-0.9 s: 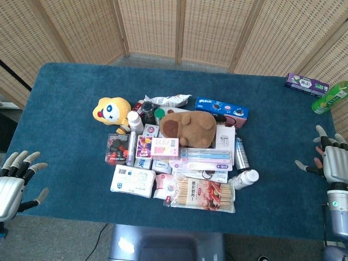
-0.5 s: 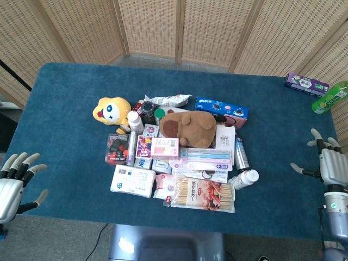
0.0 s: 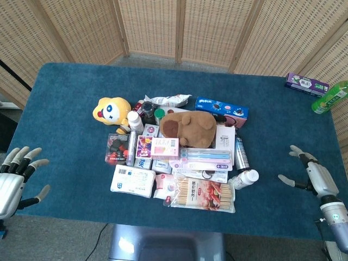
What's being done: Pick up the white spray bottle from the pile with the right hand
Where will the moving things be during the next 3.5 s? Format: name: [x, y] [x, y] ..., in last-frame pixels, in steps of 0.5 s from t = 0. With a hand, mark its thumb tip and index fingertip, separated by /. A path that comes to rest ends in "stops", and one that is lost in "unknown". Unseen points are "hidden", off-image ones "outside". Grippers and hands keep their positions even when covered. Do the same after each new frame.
white spray bottle: [244, 179] [244, 179] [244, 179] [244, 179] [245, 179] [261, 167] [274, 154] [277, 148]
left robot hand: [48, 186]/[48, 162] [46, 186]/[46, 161] [44, 185]/[43, 161] [38, 186]/[36, 162] [28, 188]/[25, 164] [28, 189]/[25, 165] stops
right robot hand: [279, 176]/[291, 146] [263, 183]/[272, 152] [248, 187]/[254, 156] [239, 189]/[244, 160] [236, 185]/[241, 163] [250, 170]/[256, 155] [262, 157]/[270, 145] [264, 152]/[273, 139]

